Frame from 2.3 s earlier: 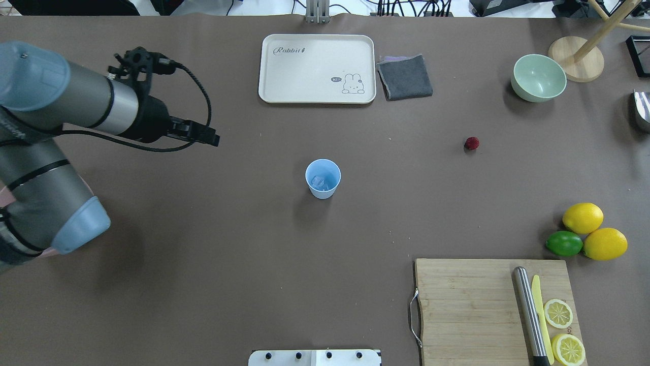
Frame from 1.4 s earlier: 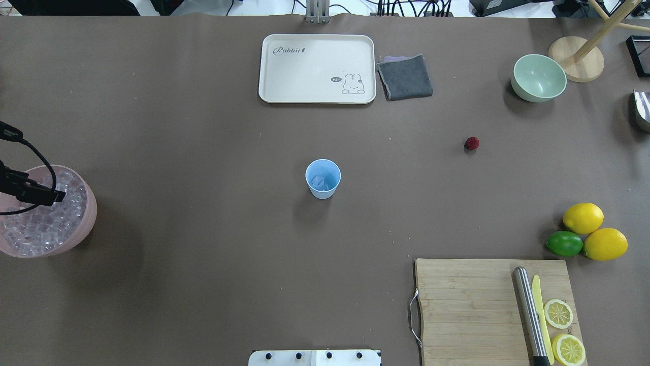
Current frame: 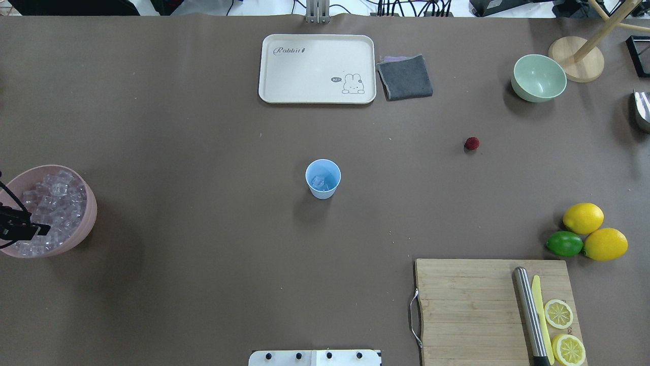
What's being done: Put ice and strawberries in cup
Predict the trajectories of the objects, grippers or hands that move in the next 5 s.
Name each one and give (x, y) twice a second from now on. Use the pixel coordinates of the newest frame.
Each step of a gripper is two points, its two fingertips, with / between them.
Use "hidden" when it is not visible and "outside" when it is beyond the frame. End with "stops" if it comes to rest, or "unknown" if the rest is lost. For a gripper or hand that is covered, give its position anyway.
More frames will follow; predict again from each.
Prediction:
clear ice cube: (51, 240) (51, 240) (51, 240) (51, 240) (51, 240) (50, 240) (49, 240) (48, 240) (51, 235) (61, 208) (96, 164)
robot's left gripper: (29, 218)/(47, 230) (35, 220)/(52, 232) (39, 224)/(55, 234) (42, 226)/(55, 236) (42, 228)/(55, 237) (43, 231)/(54, 239) (44, 232)/(53, 239) (46, 234)/(52, 238) (51, 236)/(57, 241) (57, 204)/(62, 207) (98, 158)/(103, 161)

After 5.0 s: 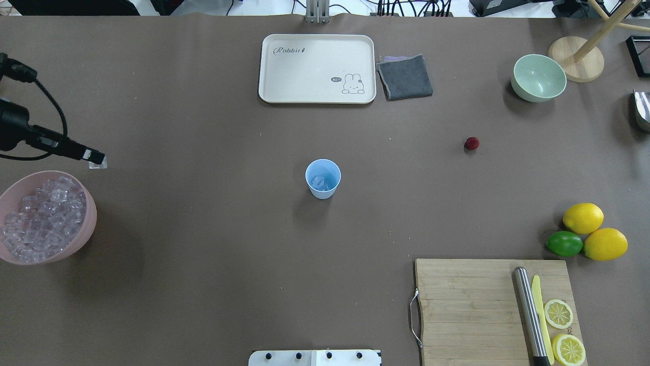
clear ice cube: (97, 162) (188, 146) (268, 155) (310, 152) (320, 153) (321, 158) (324, 173) (327, 183) stops
robot's left gripper: (101, 156)/(106, 159) (191, 140)/(197, 141) (268, 151)/(276, 150) (305, 148)/(313, 146) (318, 149)/(327, 147) (316, 153)/(325, 152) (314, 159)/(327, 157) (283, 162)/(317, 161) (190, 147)/(229, 155) (39, 119)/(77, 137) outside

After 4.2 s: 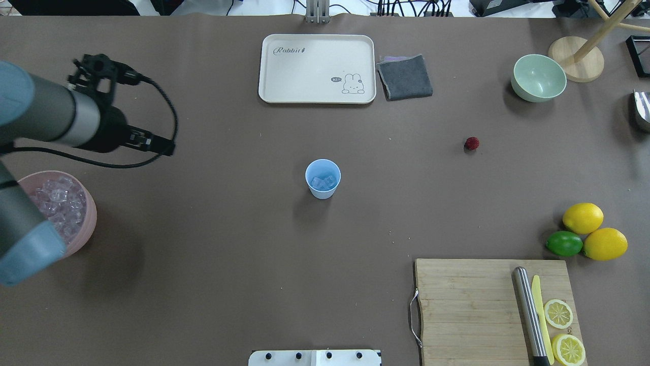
red strawberry: (471, 144) (471, 144) (471, 144) (471, 144) (471, 144) (471, 144) (471, 144) (471, 144) (466, 142) (459, 133) hidden
robot's left gripper: (132, 137)/(172, 149) outside/(17, 138) outside outside outside outside outside stops
robot's right gripper: outside outside (631, 132)/outside (525, 130)/(564, 135) (490, 128)/(526, 136) (465, 130)/(499, 139) (458, 134)/(490, 142) (459, 140)/(487, 146) (462, 141)/(475, 144) (447, 125)/(459, 129) (395, 121)/(408, 125)

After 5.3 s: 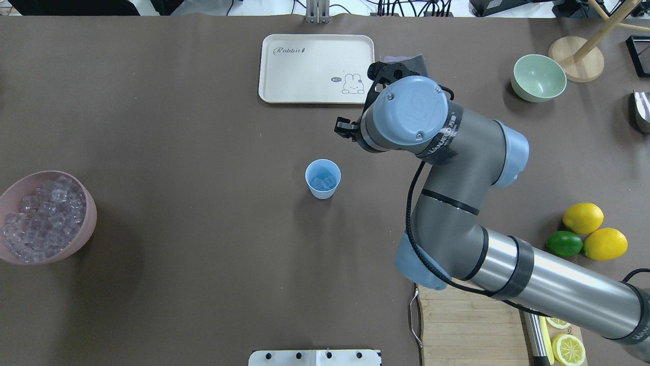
robot's right gripper: (356, 138)/(370, 142) (324, 165)/(338, 168) (317, 169)/(331, 172) (309, 170)/(347, 178) (362, 165)/(401, 175) (423, 151)/(464, 155) (506, 134)/(548, 129) outside outside outside outside

